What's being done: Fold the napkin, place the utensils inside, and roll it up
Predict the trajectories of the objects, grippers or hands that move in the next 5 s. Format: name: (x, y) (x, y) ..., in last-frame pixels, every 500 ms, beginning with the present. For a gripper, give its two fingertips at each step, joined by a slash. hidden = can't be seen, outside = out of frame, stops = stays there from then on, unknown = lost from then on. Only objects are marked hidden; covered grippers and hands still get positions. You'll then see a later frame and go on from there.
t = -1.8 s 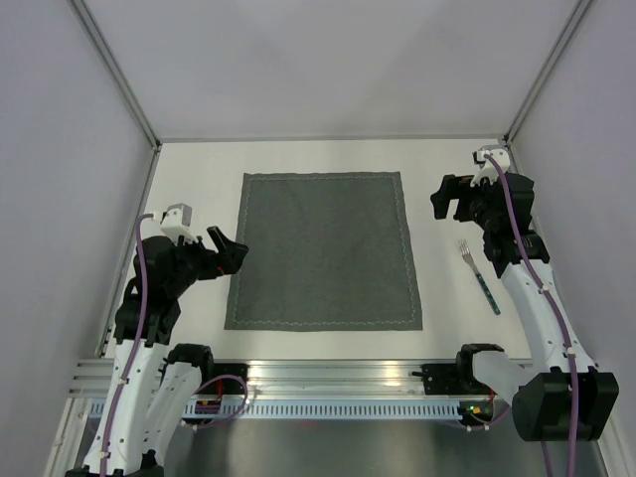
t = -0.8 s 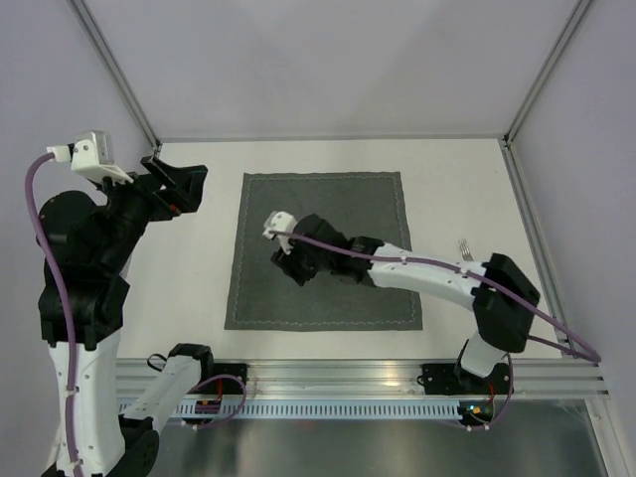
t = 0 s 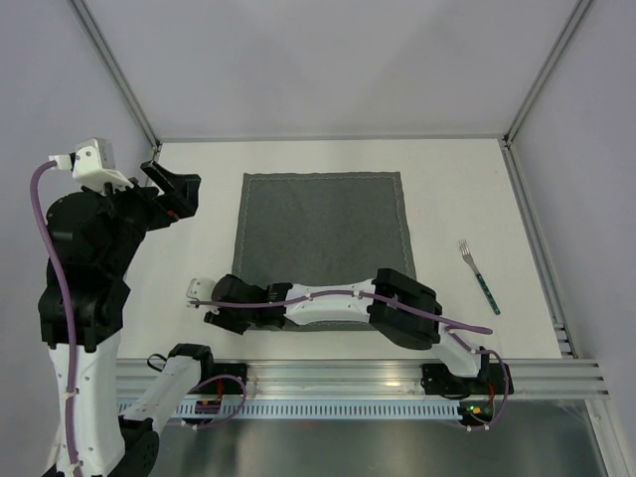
dark grey cloth napkin: (324, 251) (324, 251) (324, 251) (324, 251) (324, 251) (324, 251) (324, 252) (329, 247) (338, 238) (346, 232) (350, 229)
robot's left gripper: (159, 185)/(197, 175) (158, 192)/(196, 181) (158, 197)/(196, 186) (159, 200)/(197, 189) (160, 201)/(198, 189) (161, 201)/(198, 189) (161, 201)/(198, 190) (166, 195)/(203, 184) (173, 191)/(209, 180) (180, 193)/(215, 183) (182, 193)/(217, 183)
robot's right gripper: (226, 321)/(231, 307) (226, 328)/(231, 312) (227, 328)/(232, 311) (226, 326)/(228, 320) (229, 323)/(229, 323) (229, 318)/(229, 318) (221, 307)/(221, 307) (256, 248)/(256, 248) (304, 202)/(304, 202) (336, 185)/(336, 185) (351, 168)/(351, 168)

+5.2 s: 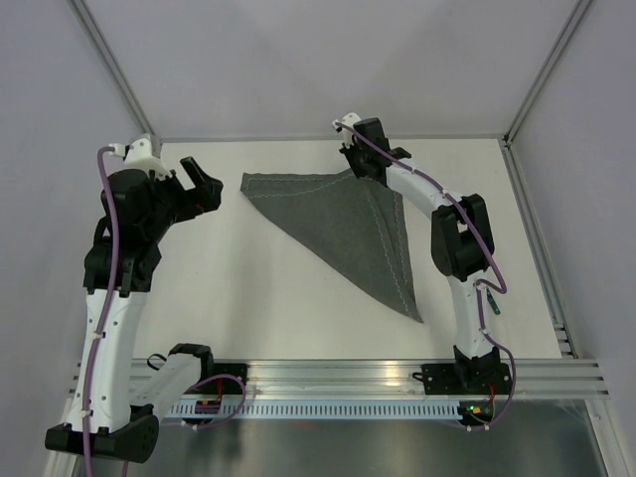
robot's left gripper: (184, 192)/(219, 182) (187, 191)/(221, 182) (189, 191)/(224, 181) (192, 191)/(225, 182) (192, 190)/(226, 181) (193, 191)/(226, 182) (195, 195)/(228, 186) (214, 205)/(242, 192) (242, 211)/(264, 197) (269, 183)/(289, 173) (272, 188)/(280, 185)
robot's right gripper: (358, 164)/(358, 164) (374, 160)/(374, 160) (382, 159)/(382, 159) (390, 162)/(390, 162) (395, 164)/(395, 164) (398, 164)/(398, 164) (401, 170)/(401, 170) (400, 170)/(417, 164) (451, 211)/(465, 206) (472, 246)/(485, 241) (470, 259)/(481, 254)

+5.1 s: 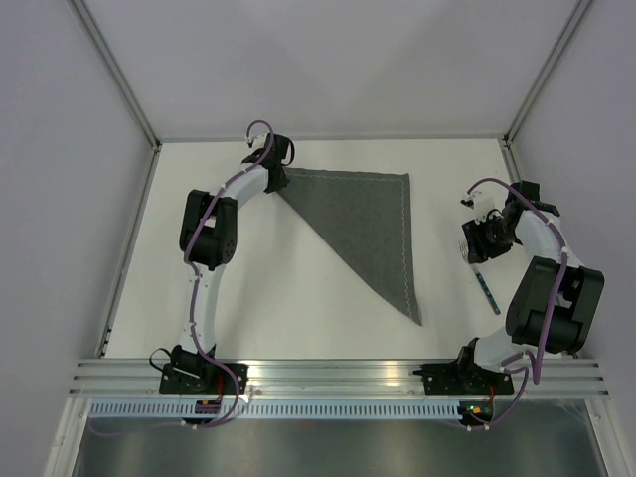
fork with green handle: (479, 276) (479, 276) (479, 276) (476, 277) (473, 276) (456, 252) (424, 220) (351, 215) (327, 224) (320, 228) (320, 231)
robot's left gripper: (274, 189)/(277, 187) (274, 190)/(274, 190) (269, 193)/(269, 193) (266, 196)/(266, 196) (261, 198)/(270, 194) (259, 182)/(275, 175) (262, 161)/(278, 153) (252, 164)/(271, 155) (242, 166)/(262, 157) (242, 173)/(262, 164) (242, 176)/(262, 167)
robot's right gripper: (469, 260)/(480, 255) (472, 262)/(485, 255) (469, 279)/(486, 270) (473, 285)/(479, 282) (474, 281)/(475, 280) (469, 266)/(470, 265) (427, 220)/(429, 219) (351, 220)/(352, 219) (329, 229)/(330, 228) (323, 233)/(324, 232) (323, 236)/(325, 235)

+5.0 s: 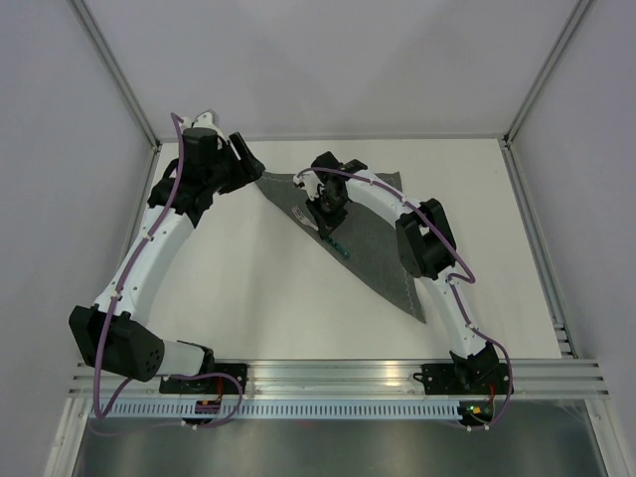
dark grey cloth napkin: (354, 226) (354, 226) (354, 226) (354, 226) (354, 226) (354, 226) (354, 226) (353, 225) (350, 220) (344, 212) (340, 208)
robot's left gripper: (242, 176)/(262, 167) (241, 177)/(264, 167) (246, 178)/(271, 169) (333, 235)/(357, 251) (386, 293)/(398, 321) (406, 302)/(412, 329) (419, 310)/(422, 327) (419, 320)/(419, 320) (401, 264)/(401, 264) (327, 209)/(327, 209) (307, 209)/(307, 209)
robot's right gripper: (323, 236)/(325, 235) (322, 237)/(325, 235) (317, 224)/(328, 216) (414, 175)/(429, 173) (424, 186)/(438, 185) stops

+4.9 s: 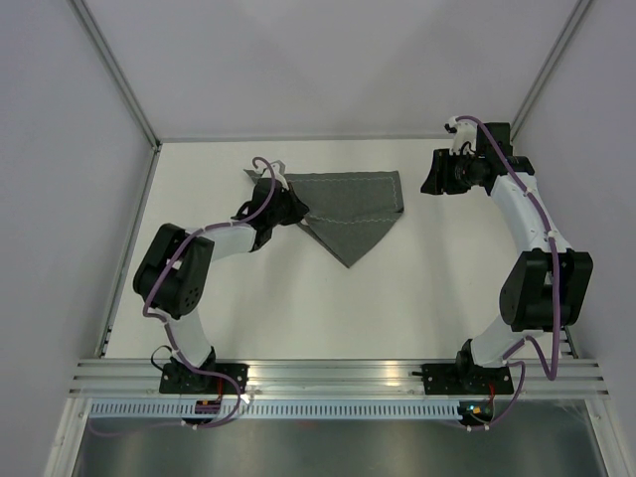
dark grey cloth napkin: (340, 208) (339, 207) (339, 207) (339, 207) (339, 207) (337, 207) (328, 210) (319, 210) (330, 212) (334, 213) (338, 216)
robot's left gripper: (307, 208)/(307, 208) (303, 207)/(303, 207) (284, 204)/(299, 197) (238, 188)/(251, 177) (248, 187)/(259, 177) (256, 179)/(256, 179) (233, 184)/(233, 184) (252, 179)/(252, 179) (315, 207)/(315, 207) (327, 228)/(327, 228) (341, 244)/(342, 245)
robot's right gripper: (423, 189)/(434, 188) (422, 189)/(434, 188) (421, 189)/(433, 188) (419, 190)/(431, 188) (418, 191)/(429, 189) (413, 194)/(423, 193) (393, 209)/(401, 206) (369, 230)/(376, 225) stops

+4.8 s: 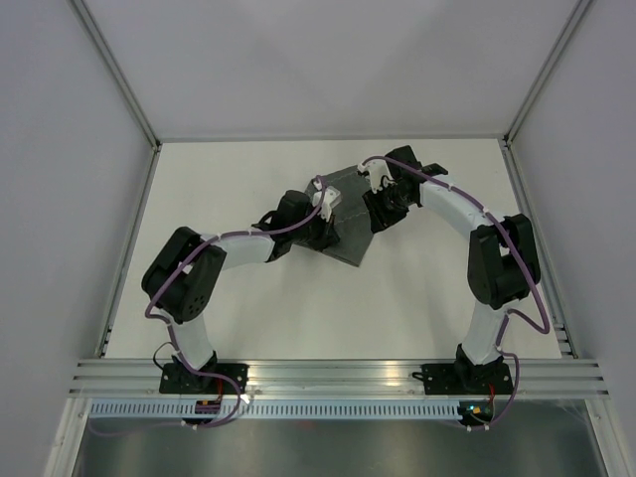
robot's left gripper: (339, 239)/(339, 239) (346, 250)/(352, 255) (349, 244)/(357, 250) (357, 249)/(366, 256) (354, 229)/(367, 237) (280, 204)/(285, 203) (282, 226)/(286, 226) (293, 235)/(296, 235) (274, 233)/(285, 231) (270, 194)/(285, 192) (243, 176)/(261, 172)
robot's right gripper: (373, 230)/(380, 226) (374, 231)/(381, 226) (374, 231)/(381, 226) (375, 233)/(382, 228) (377, 232)/(384, 227) (382, 239)/(390, 235) (379, 227)/(386, 223) (376, 220)/(383, 216) (391, 216)/(399, 211) (375, 224)/(388, 204) (340, 254)/(343, 230)

